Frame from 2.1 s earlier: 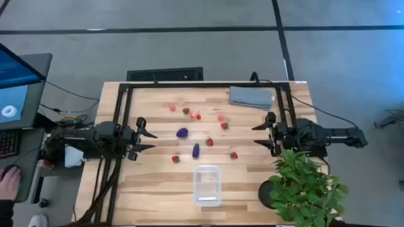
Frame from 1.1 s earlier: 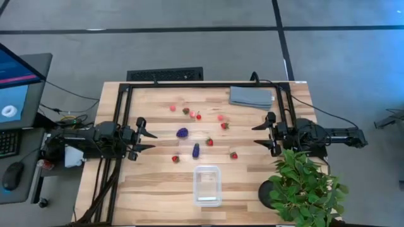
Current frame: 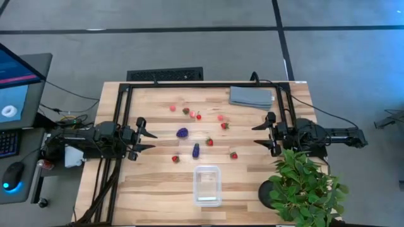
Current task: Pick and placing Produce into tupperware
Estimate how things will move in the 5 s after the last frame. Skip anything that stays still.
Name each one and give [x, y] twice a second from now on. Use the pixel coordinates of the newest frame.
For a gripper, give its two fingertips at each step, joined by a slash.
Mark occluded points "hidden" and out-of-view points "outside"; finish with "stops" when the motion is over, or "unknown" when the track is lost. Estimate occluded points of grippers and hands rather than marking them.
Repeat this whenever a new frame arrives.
robot's left gripper: [158, 138]/[156, 146] [158, 138]/[156, 146] [158, 139]/[156, 146] [158, 130]/[156, 134] [157, 122]/[156, 122] [157, 122]/[156, 122] [157, 122]/[156, 122] [157, 124]/[157, 129] [158, 113]/[161, 120] [164, 107]/[166, 112] [169, 106]/[170, 112]
robot's right gripper: [254, 141]/[252, 129] [254, 141]/[252, 129] [254, 141]/[252, 129] [255, 138]/[252, 128] [259, 122]/[254, 122] [259, 120]/[254, 121] [255, 123]/[253, 121] [256, 120]/[254, 118] stops

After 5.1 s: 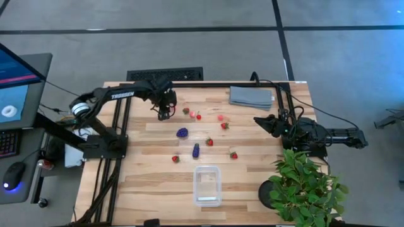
small pink peach: [172, 108] [172, 108] [173, 109] [176, 114] [180, 120] stops
robot's left gripper: [170, 106]/[170, 111] [172, 102]/[172, 107] [172, 100]/[171, 108] [172, 106]/[172, 113] [174, 112]/[173, 118] [180, 117]/[178, 124] stops

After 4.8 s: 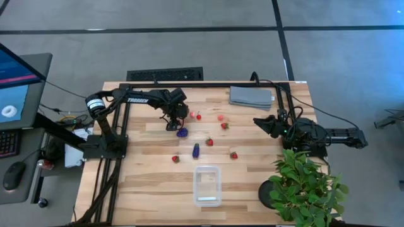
small pink peach: [181, 120] [181, 120] [181, 120] [181, 118] [181, 115] [183, 120] [188, 137] [194, 151] [193, 161] [193, 171] [195, 174]
robot's left gripper: [183, 118]/[181, 125] [182, 119]/[181, 124] [183, 119]/[182, 123] [183, 116]/[182, 121] [183, 111]/[183, 116] [186, 119]/[185, 124] [191, 136]/[189, 140] [196, 149]/[194, 154] [195, 157]/[195, 163] [192, 168]/[192, 174] [196, 170]/[195, 177]

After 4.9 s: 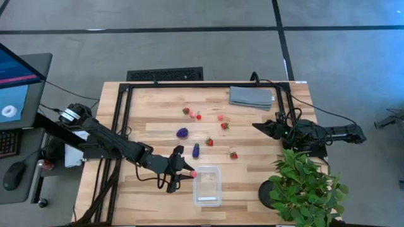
small pink peach: [193, 174] [201, 174] [205, 175] [203, 181] [206, 193] [207, 199] stops
robot's left gripper: [195, 170]/[194, 177] [203, 167]/[203, 173] [205, 172]/[205, 178] [203, 172]/[202, 179] [206, 170]/[205, 178] [191, 152]/[192, 159] [168, 133]/[169, 141] [158, 128]/[161, 135] [155, 121]/[158, 127] stops
robot's right gripper: [255, 126]/[252, 124] [255, 130]/[252, 127] [255, 132]/[252, 129] [255, 134]/[252, 131] [255, 136]/[252, 132] [255, 136]/[252, 130] [246, 145]/[248, 140] [241, 146]/[244, 138] [239, 154]/[242, 145] [236, 160]/[239, 150] [235, 160]/[238, 150]

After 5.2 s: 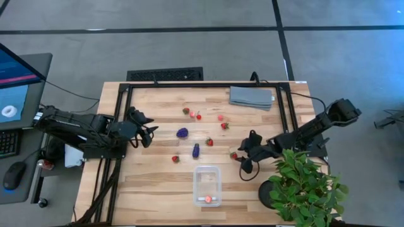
robot's right gripper: [235, 159]/[238, 149] [235, 159]/[237, 149] [233, 158]/[236, 148] [229, 161]/[232, 151] [230, 161]/[232, 151] [230, 159]/[233, 152] stops

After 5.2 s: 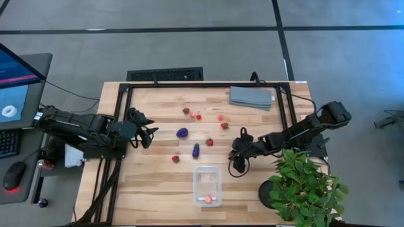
red strawberry: [232, 154] [230, 153] [230, 153] [231, 155] [233, 157] [235, 158] [236, 158] [236, 158] [237, 157] [238, 157] [240, 157]
robot's right gripper: [228, 158]/[230, 152] [227, 155]/[228, 150] [227, 155]/[228, 150] [228, 156]/[229, 153] [229, 159]/[230, 152] [232, 162]/[233, 154] [236, 163]/[237, 155] [237, 162]/[237, 155] stops

